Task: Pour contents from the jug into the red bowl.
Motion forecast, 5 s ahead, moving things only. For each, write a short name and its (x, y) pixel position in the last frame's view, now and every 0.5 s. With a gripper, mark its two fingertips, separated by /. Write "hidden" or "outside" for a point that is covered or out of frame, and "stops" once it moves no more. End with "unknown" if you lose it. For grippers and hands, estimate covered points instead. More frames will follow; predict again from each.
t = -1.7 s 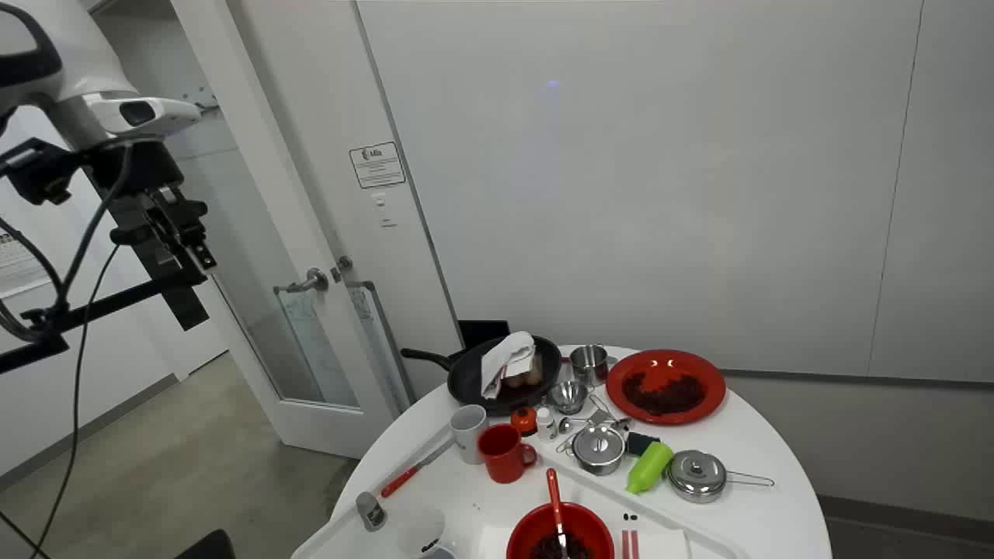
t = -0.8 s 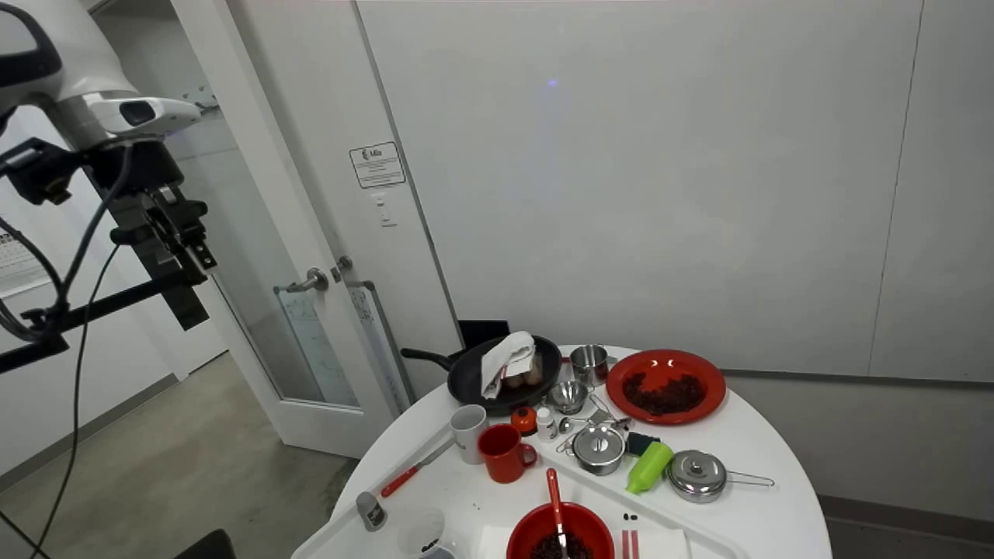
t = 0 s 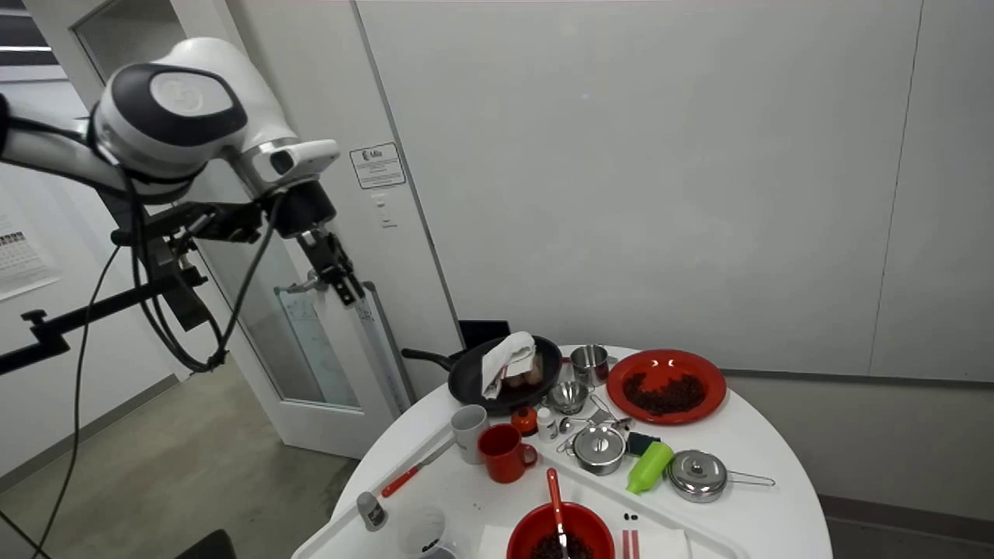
gripper: (354, 306)/(360, 299) (417, 380)/(424, 365) (370, 445)/(392, 421) (363, 452)/(388, 429) (388, 519)/(428, 498) outside/(449, 550) outside/(452, 550) outside/(458, 553) outside/(481, 538) (429, 555)/(466, 529) (419, 554)/(452, 525)

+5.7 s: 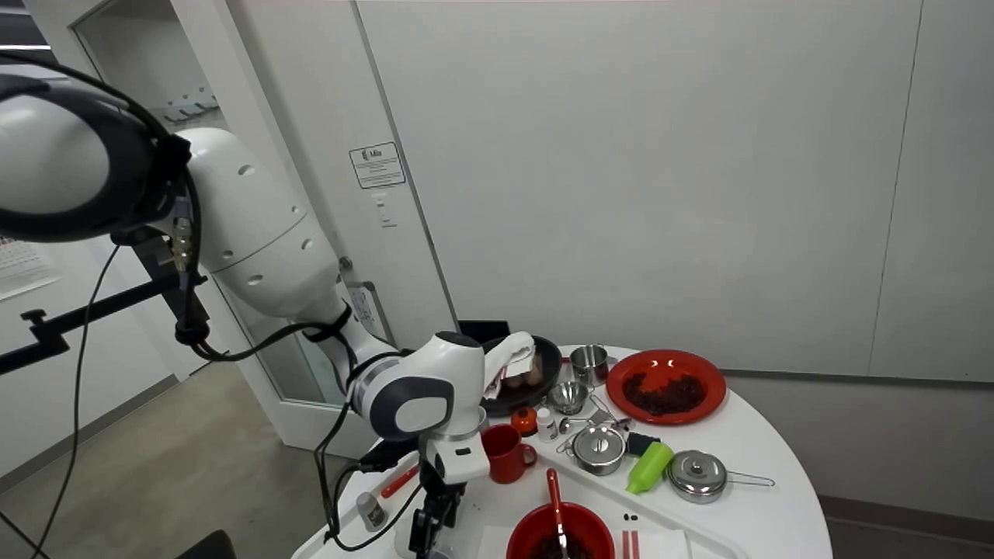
clear plastic measuring jug: (427, 540) (421, 539) (415, 538) (417, 530) (449, 494) (493, 506) (513, 525) (520, 521) (527, 526) (544, 521) (556, 514)
gripper: outside/(447, 528) outside/(432, 552) outside/(428, 557) (431, 524)/(438, 516) (468, 478)/(473, 473) (514, 489)/(521, 484) (525, 505)/(536, 503) (519, 494)/(534, 493) (517, 495)/(535, 496) (528, 491)/(548, 492) (535, 480)/(555, 481)

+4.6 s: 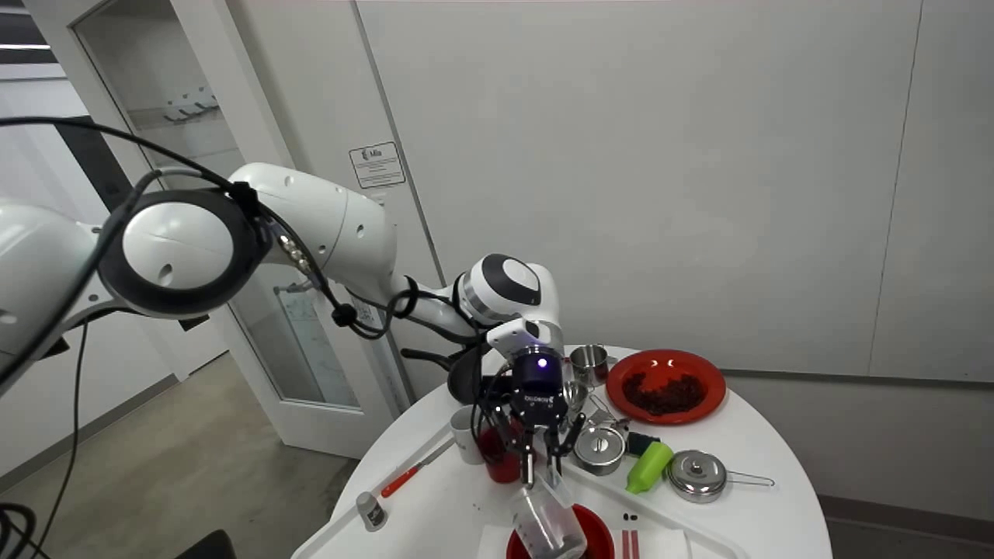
clear plastic measuring jug: (548, 520) (555, 512) (554, 502) (555, 493) (553, 486) (546, 485) (543, 499) (530, 516) (518, 519) (514, 485) (506, 449)
gripper: (531, 489)/(551, 490) (533, 477)/(554, 478) (526, 465)/(547, 464) (530, 457)/(550, 455) (522, 448)/(542, 445) (515, 445)/(535, 441) (520, 459)/(540, 458) (517, 483)/(535, 485) (514, 495)/(530, 499) (515, 460)/(529, 465) (514, 418)/(523, 420)

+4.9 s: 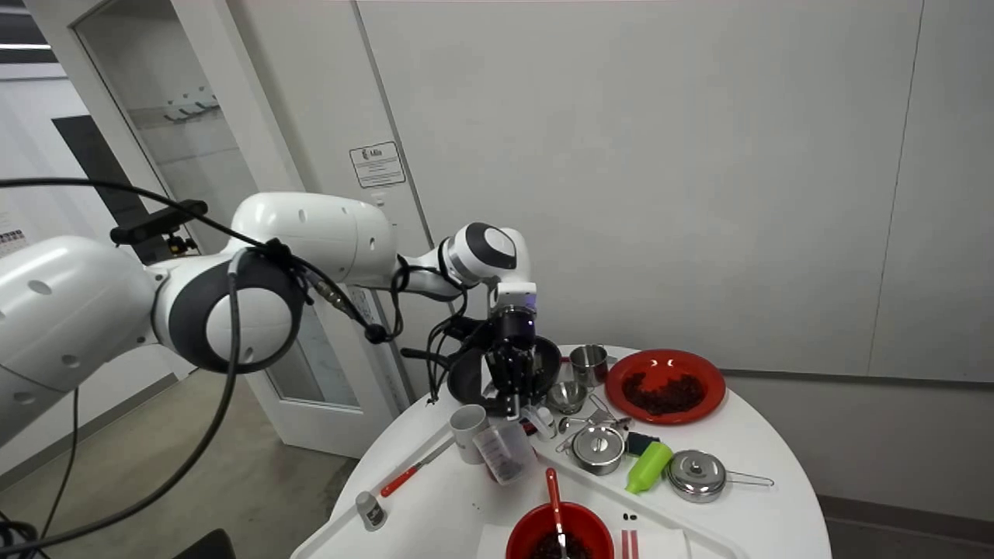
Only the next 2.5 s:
clear plastic measuring jug: (506, 449) (505, 450) (475, 483) (440, 499) (433, 518) (429, 531)
gripper: (515, 423)/(525, 425) (519, 428)/(524, 428) (502, 468)/(503, 465) (463, 493)/(466, 488) (454, 517)/(457, 513) (450, 527)/(454, 522)

